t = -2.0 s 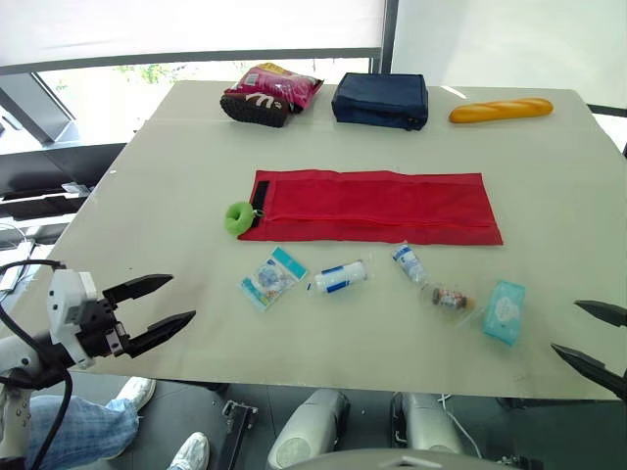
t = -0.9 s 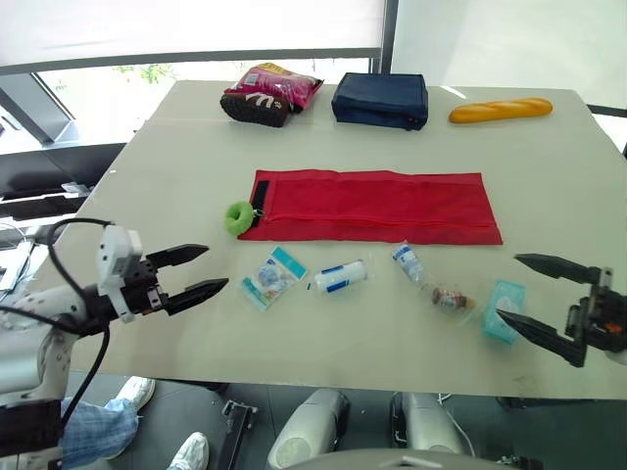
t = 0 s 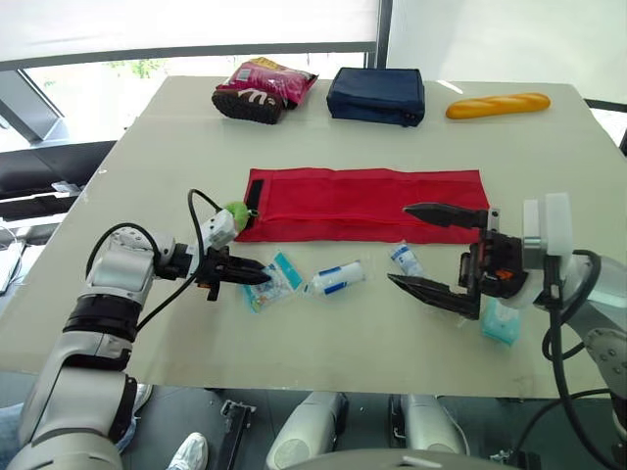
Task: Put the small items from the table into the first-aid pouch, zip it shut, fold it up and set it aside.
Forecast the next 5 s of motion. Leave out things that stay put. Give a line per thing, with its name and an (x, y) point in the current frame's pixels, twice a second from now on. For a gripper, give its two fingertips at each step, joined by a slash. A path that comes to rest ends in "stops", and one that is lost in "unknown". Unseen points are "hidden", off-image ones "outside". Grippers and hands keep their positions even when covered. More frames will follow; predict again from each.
red first-aid pouch: (365, 206) (365, 206) (361, 205) (356, 204) (352, 203) (348, 203) (359, 203) (389, 206) (391, 206) (389, 206) (382, 202)
clear packet with teal header: (271, 281) (279, 196) (351, 138) (367, 163) (384, 188) (401, 212) (375, 222) (336, 237) (320, 249) (317, 240) (316, 222)
white bandage roll with blue stripes: (336, 278) (336, 277) (333, 275) (330, 275) (327, 275) (323, 275) (322, 275) (314, 277) stops
bandage roll with blue printed label: (408, 263) (407, 262) (403, 261) (399, 261) (396, 260) (393, 259) (394, 259) hidden hidden hidden (386, 268)
small brown bottle in plastic wrap: hidden (450, 297) (446, 295) (442, 293) (439, 291) (436, 290) (434, 289) (426, 287) hidden (424, 284) (423, 284)
teal wipes pack: (503, 312) (501, 311) (497, 307) (493, 305) (490, 302) (486, 299) (484, 299) (477, 295) (475, 294) hidden (473, 291)
left gripper: (266, 267)/(272, 278) (277, 190)/(280, 193) (346, 139)/(348, 143) (314, 166)/(316, 169) (282, 193)/(284, 196) (251, 219)/(253, 222) (276, 214)/(279, 217) (309, 226)/(312, 230) stops
right gripper: (402, 209)/(386, 274) (389, 207)/(363, 253) (369, 169)/(333, 173) (383, 187)/(359, 191) (397, 205)/(384, 209) (411, 223)/(409, 227) (386, 230)/(384, 234) (345, 243)/(343, 247) (327, 252)/(325, 256) (323, 239)/(321, 243) (322, 220)/(320, 224)

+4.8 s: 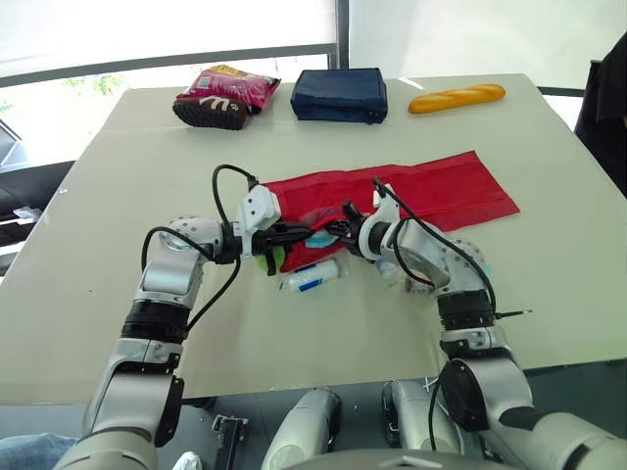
red first-aid pouch: (386, 206) (377, 196) (372, 188) (374, 189) (373, 189) (373, 191) (323, 205) (328, 206) (333, 207) (338, 209) (341, 224)
clear packet with teal header: (318, 229) (312, 212) (301, 200) (294, 201) (293, 200) (291, 199) (233, 203) hidden hidden hidden hidden
left gripper: (312, 229)/(315, 233) (312, 222)/(315, 225) (308, 214)/(311, 218) (306, 211)/(309, 215) (308, 211)/(311, 215) (307, 218)/(310, 222) (224, 222)/(226, 225) (254, 220)/(257, 223) (284, 217)/(287, 221) (315, 214)/(317, 219) (316, 232)/(319, 237)
right gripper: (325, 224)/(323, 228) (318, 214)/(316, 218) (317, 212)/(314, 216) (318, 219)/(315, 223) (316, 220)/(313, 224) (316, 212)/(313, 216) (417, 220)/(407, 230) (433, 220)/(414, 240) (448, 220)/(421, 250) (463, 219)/(428, 260) (424, 241)/(399, 287)

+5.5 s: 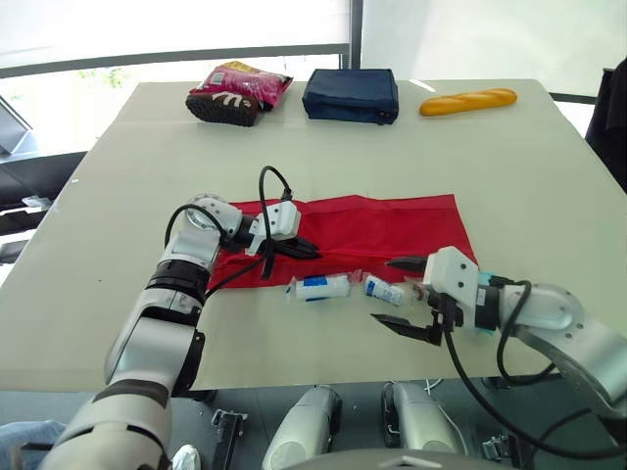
red first-aid pouch: (345, 239) (343, 238) (344, 235) (355, 234) (364, 245) (360, 241) (352, 239) (344, 238) (344, 237) (351, 237) (357, 237)
white bandage roll with blue stripes: (321, 287) (320, 287) (324, 281) (356, 255) (345, 227) (339, 228) (332, 227) (325, 227) (326, 227) (335, 227) (339, 227)
bandage roll with blue printed label: (386, 292) (385, 293) (389, 302) (378, 296) (384, 310) (382, 310) (383, 311) (384, 311) (386, 311) (387, 309) (381, 293)
left gripper: (318, 250)/(321, 256) (315, 248)/(318, 255) (318, 237)/(322, 244) (336, 233)/(340, 238) (354, 239)/(356, 244) (346, 233)/(349, 237) (335, 235)/(339, 239) (325, 237)/(328, 241) (323, 238)/(327, 243) (334, 239)/(337, 244) (339, 239)/(343, 243)
right gripper: (384, 262)/(369, 314) (336, 267)/(332, 316) (344, 277)/(339, 289) (366, 257)/(361, 264) (357, 238)/(353, 246) (352, 236)/(329, 254) (427, 264)/(405, 297) (503, 292)/(481, 340) (503, 303)/(480, 353) (409, 294)/(387, 324) (391, 297)/(383, 305)

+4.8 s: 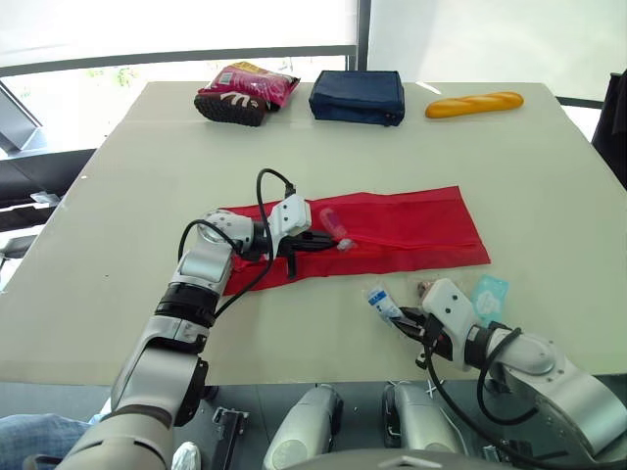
red first-aid pouch: (353, 237) (363, 238) (368, 241) (369, 243) (369, 240) (369, 236) (365, 233) (362, 231) (362, 231) (365, 234) (370, 236)
white bandage roll with blue stripes: (336, 227) (344, 227) (349, 225) (348, 227) (347, 225) (349, 217) (345, 214) (342, 211) (344, 211) (349, 213) (353, 215)
bandage roll with blue printed label: (386, 306) (373, 272) (376, 248) (370, 236) (365, 229) (365, 221) (362, 222) (359, 222) (360, 222) (364, 225) (367, 227)
small brown bottle in plastic wrap: (436, 290) hidden (428, 287) (428, 287) (428, 286) (427, 285) (429, 286) (431, 287) (435, 289) (438, 290) (421, 279)
left gripper: (335, 239)/(339, 243) (345, 238)/(349, 243) (353, 240)/(358, 245) (357, 240)/(362, 245) (357, 237)/(361, 242) (355, 233)/(359, 238) (350, 233)/(354, 237) (347, 233)/(351, 237) (348, 232)/(352, 236) (355, 235)/(359, 239) (358, 238)/(362, 243)
right gripper: (397, 308)/(389, 317) (381, 279)/(375, 286) (383, 254)/(377, 259) (369, 247)/(363, 253) (362, 242)/(356, 247) (365, 232)/(361, 237) (472, 259)/(453, 287) (556, 282)/(528, 329) (555, 288)/(535, 341) (449, 260)/(442, 305) (427, 275)/(424, 293)

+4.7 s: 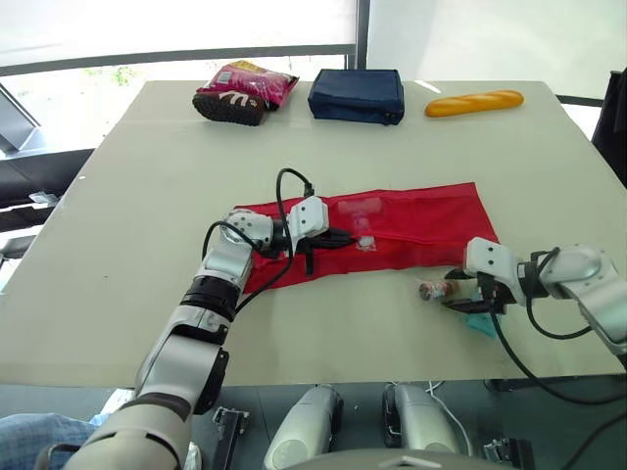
red first-aid pouch: (365, 234) (373, 238) (379, 245) (379, 246) (375, 246) (371, 248) (367, 250) (353, 257) (339, 264) (331, 261) (332, 261)
white bandage roll with blue stripes: (349, 213) (355, 216) (360, 224) (356, 226) hidden hidden hidden hidden hidden hidden hidden
small brown bottle in plastic wrap: (437, 290) (410, 272) (396, 251) (388, 244) (381, 249) (377, 255) (372, 260) hidden hidden hidden hidden
teal wipes pack: (487, 307) (486, 307) (484, 306) (479, 304) (479, 303) (483, 304) (486, 305) (486, 321) (487, 337) stops
left gripper: (354, 236)/(358, 241) (361, 239)/(365, 244) (369, 246)/(374, 251) (370, 246)/(374, 251) (374, 239)/(376, 253) (384, 231)/(383, 261) (395, 223)/(390, 268) (389, 252)/(385, 279) (382, 280)/(380, 290) (386, 250)/(377, 279) (406, 266)/(402, 280)
right gripper: (444, 277)/(441, 304) (417, 273)/(412, 285) (396, 254)/(391, 260) (402, 243)/(381, 257) (446, 248)/(413, 274) (508, 254)/(472, 291) (569, 260)/(531, 308) (574, 259)/(534, 307) (578, 258)/(537, 306) (572, 259)/(533, 308) (572, 269)/(533, 318)

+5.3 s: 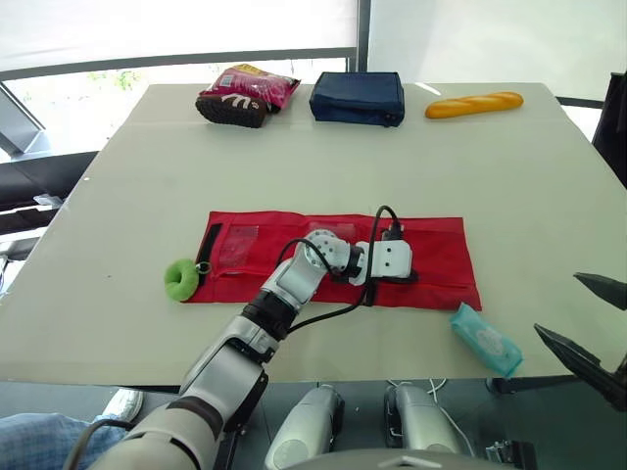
left gripper: (418, 275)/(417, 280) (416, 281)/(416, 286) (414, 268)/(412, 301) (414, 263)/(413, 296) (413, 256)/(413, 287) (416, 251)/(417, 278) (413, 259)/(414, 277) (410, 266)/(411, 277) (407, 262)/(408, 268) (428, 252)/(430, 272) (447, 250)/(449, 287)
right gripper: (572, 274)/(533, 324) (572, 274)/(533, 324) (573, 276)/(534, 326) (571, 281)/(533, 331) (571, 281)/(533, 331) (569, 282)/(530, 332) (568, 281)/(529, 332) (566, 280)/(527, 331) (561, 280)/(522, 331) stops

